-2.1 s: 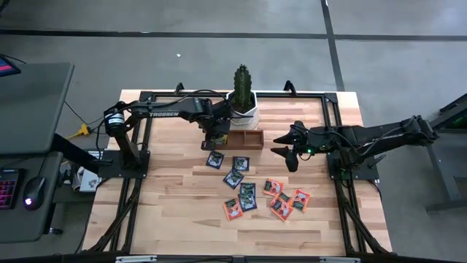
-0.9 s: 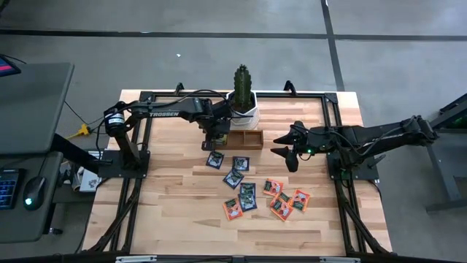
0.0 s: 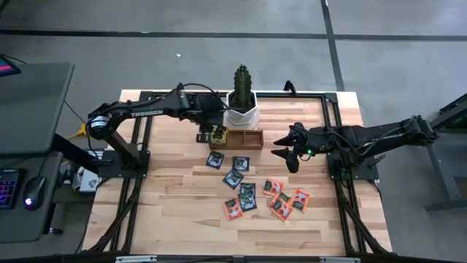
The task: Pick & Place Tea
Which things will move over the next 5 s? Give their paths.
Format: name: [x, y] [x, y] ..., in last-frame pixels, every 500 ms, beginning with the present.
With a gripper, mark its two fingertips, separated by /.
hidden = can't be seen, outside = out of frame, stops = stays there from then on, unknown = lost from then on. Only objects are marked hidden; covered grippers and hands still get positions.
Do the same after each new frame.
dark blue tea bag: [215, 160] [215, 160] [215, 160] [215, 160] [218, 165] [223, 175] [223, 181] [218, 185] stops
robot's left gripper: [214, 121]/[213, 127] [207, 143]/[207, 143] [211, 168]/[211, 168] [211, 161]/[211, 161] [213, 166]/[213, 166] [213, 184]/[213, 184] [211, 188]/[211, 188] stops
robot's right gripper: [271, 152]/[273, 144] [272, 160]/[274, 153] [259, 172]/[260, 165] [249, 180]/[251, 173] [250, 184]/[252, 177] [245, 177]/[248, 171] [235, 180]/[238, 176] [225, 181]/[229, 175] [226, 181]/[229, 175] [226, 183]/[229, 177] [225, 185]/[226, 178]

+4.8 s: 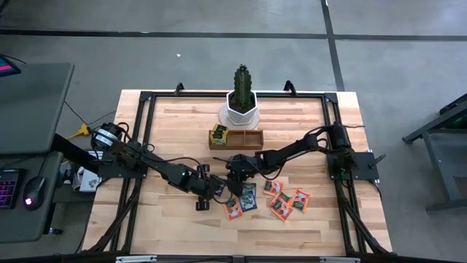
dark blue tea bag: [217, 187] [217, 187] [218, 187] [218, 187] [219, 186] [223, 176] [233, 152] [237, 135] [236, 135] stops
robot's left gripper: [210, 191]/[210, 191] [210, 191]/[210, 191] [212, 192]/[212, 192] [212, 191]/[212, 191] [207, 187]/[207, 188] [197, 164]/[197, 166] [201, 169]/[201, 170] [210, 166]/[210, 168] stops
robot's right gripper: [225, 185]/[227, 178] [225, 189]/[226, 182] [224, 193]/[226, 188] [224, 189]/[224, 189] [224, 185]/[224, 185] [224, 179]/[224, 179] [243, 147]/[243, 147] [243, 133]/[243, 133] [240, 132]/[240, 132] [239, 137]/[239, 137] [238, 139]/[238, 134]

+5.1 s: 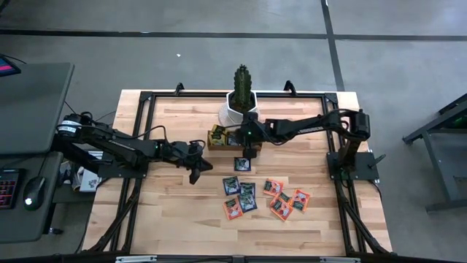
robot's left gripper: [213, 167]/[213, 169] [217, 167]/[217, 167] [229, 172]/[229, 172] [235, 171]/[235, 171] [232, 168]/[232, 168] [232, 168]/[232, 169] [231, 167]/[232, 171] [230, 163]/[232, 166] [230, 167]/[232, 169] [234, 168]/[236, 170] [237, 168]/[239, 169]
robot's right gripper: [238, 139]/[238, 133] [240, 143]/[241, 136] [249, 166]/[251, 160] [250, 173]/[252, 167] [249, 163]/[250, 162] [247, 166]/[247, 166] [247, 169]/[247, 169] [247, 172]/[247, 172] [247, 175]/[247, 175] [245, 176]/[245, 176] [244, 177]/[244, 177]

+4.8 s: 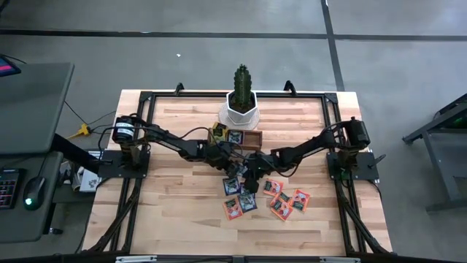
dark blue tea bag: [241, 169] [240, 172] [239, 173] [240, 171] [240, 164] [245, 150] [246, 144] stops
robot's left gripper: [235, 168]/[237, 170] [238, 168]/[239, 169] [238, 169]/[238, 169] [240, 168]/[240, 168] [236, 164]/[236, 164] [236, 153]/[236, 153] [236, 153]/[236, 153] [235, 153]/[235, 153] [235, 153]/[235, 153] [235, 153]/[235, 153] [234, 148]/[234, 150]
robot's right gripper: [244, 177]/[244, 177] [244, 180]/[244, 180] [243, 181]/[243, 181] [244, 172]/[244, 172] [245, 162]/[246, 159] [242, 159]/[242, 150] [242, 157]/[243, 149] [240, 158]/[241, 150] [239, 156]/[240, 151] [239, 155]/[239, 154] [239, 151]/[239, 151]

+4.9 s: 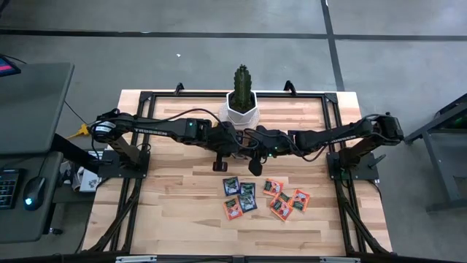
dark blue tea bag: [246, 144] [242, 141] [239, 138] stops
robot's left gripper: [235, 150]/[235, 151] [215, 131]/[215, 141] [209, 136]/[210, 145] [202, 139]/[205, 147] [202, 139]/[205, 147] [203, 139]/[205, 147] [206, 144]/[208, 152] [213, 160]/[214, 168] [217, 177]/[218, 184] [218, 186]/[218, 194] [222, 190]/[222, 198]
robot's right gripper: [239, 152]/[239, 152] [241, 144]/[241, 144] [237, 134]/[237, 134] [237, 131]/[237, 131] [236, 134]/[236, 134] [234, 136]/[236, 134] [233, 139]/[236, 134] [238, 153]/[239, 146] [238, 168]/[240, 161] [238, 180]/[241, 173] [239, 182]/[241, 175]

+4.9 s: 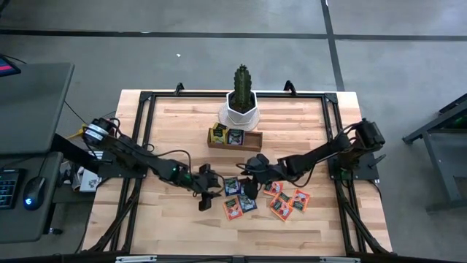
dark blue tea bag: [231, 186] [232, 186] [232, 186] [232, 186] [232, 187] [233, 187] [233, 188] [233, 188] [234, 186] [234, 180] [238, 164]
robot's left gripper: [221, 188]/[221, 196] [225, 191]/[225, 199] [228, 187]/[230, 194] [232, 189]/[235, 196] [230, 189]/[232, 196] [230, 189]/[232, 196] [230, 189]/[232, 196] [230, 190]/[232, 197] [223, 189]/[224, 197] [200, 174]/[203, 181] [200, 178]/[203, 185]
robot's right gripper: [239, 181]/[241, 175] [239, 185]/[242, 178] [239, 185]/[242, 178] [240, 185]/[243, 179] [241, 178]/[245, 174] [239, 182]/[244, 180] [236, 185]/[240, 182] [238, 183]/[238, 183] [238, 181]/[238, 181] [238, 180]/[238, 180] [242, 164]/[242, 164]

